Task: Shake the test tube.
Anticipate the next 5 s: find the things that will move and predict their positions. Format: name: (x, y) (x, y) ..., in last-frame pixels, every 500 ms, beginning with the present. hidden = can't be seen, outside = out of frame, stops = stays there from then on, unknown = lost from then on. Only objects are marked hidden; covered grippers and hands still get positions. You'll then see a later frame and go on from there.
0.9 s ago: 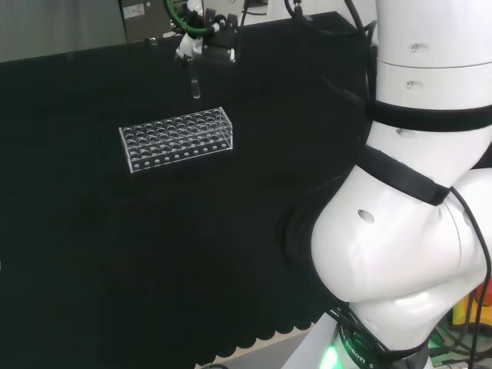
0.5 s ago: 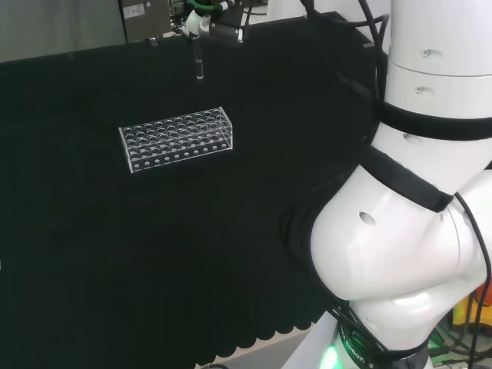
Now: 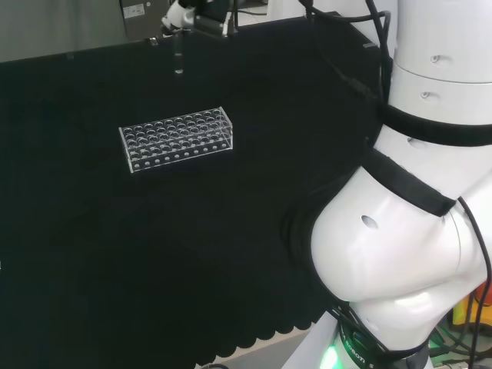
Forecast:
clear glass test tube: (178, 53) (143, 52) (200, 43) (223, 40) (195, 46) (166, 51) (153, 52) (210, 46) (266, 40) (244, 44) (204, 51)
robot's hand: (172, 26) (135, 24) (184, 18) (250, 11) (245, 11) (170, 21) (137, 26) (195, 20) (263, 16) (241, 17) (175, 29)

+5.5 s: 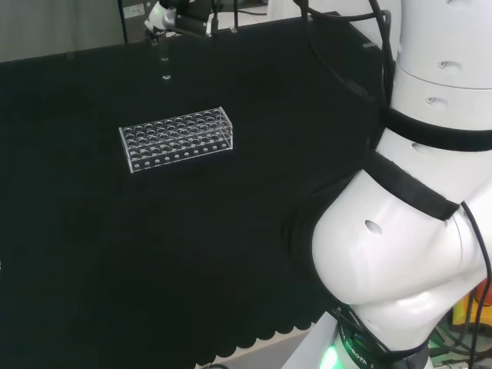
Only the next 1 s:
clear glass test tube: (164, 58) (220, 48) (276, 38)
robot's hand: (156, 30) (214, 21) (268, 14)

